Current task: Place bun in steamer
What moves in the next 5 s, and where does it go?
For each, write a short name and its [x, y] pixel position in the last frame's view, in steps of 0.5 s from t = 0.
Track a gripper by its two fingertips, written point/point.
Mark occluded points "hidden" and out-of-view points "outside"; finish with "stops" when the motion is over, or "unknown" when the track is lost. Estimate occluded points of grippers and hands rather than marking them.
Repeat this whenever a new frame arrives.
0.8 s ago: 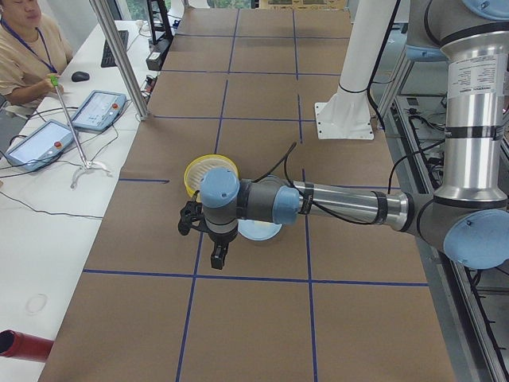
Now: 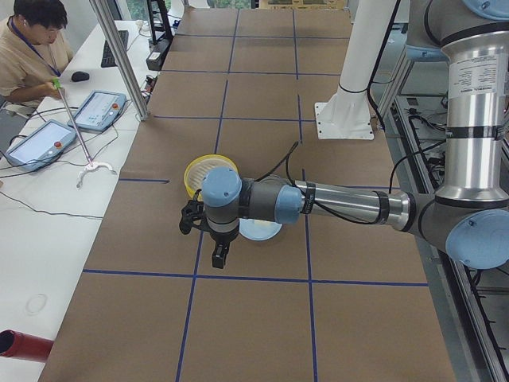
pale steamed bun: [262, 219] [262, 219] [262, 219] [262, 219] [262, 219] [262, 219] [262, 219] [251, 206] [239, 190] [226, 174] [209, 169]
black robot gripper: [217, 267]/[220, 261] [226, 252]/[228, 244] [235, 236]/[236, 227] [243, 228]/[243, 218] [249, 228]/[250, 218] [256, 228]/[257, 217] [258, 225]/[258, 218] [248, 211]/[249, 205] [235, 195]/[236, 188] [222, 178]/[224, 172] [205, 174]/[207, 167]

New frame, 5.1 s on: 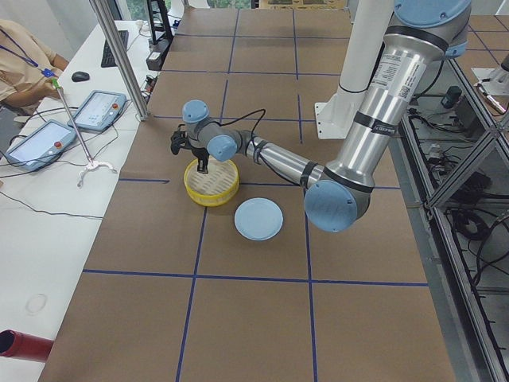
black robot gripper: [203, 174]/[204, 167] [206, 179]/[207, 172] [202, 178]/[204, 171] [199, 178]/[201, 169] [190, 202]/[193, 193] [190, 229]/[193, 220] [201, 257]/[204, 248] [212, 285]/[215, 275] [212, 281]/[215, 271] [211, 276]/[214, 266] [209, 273]/[213, 263]

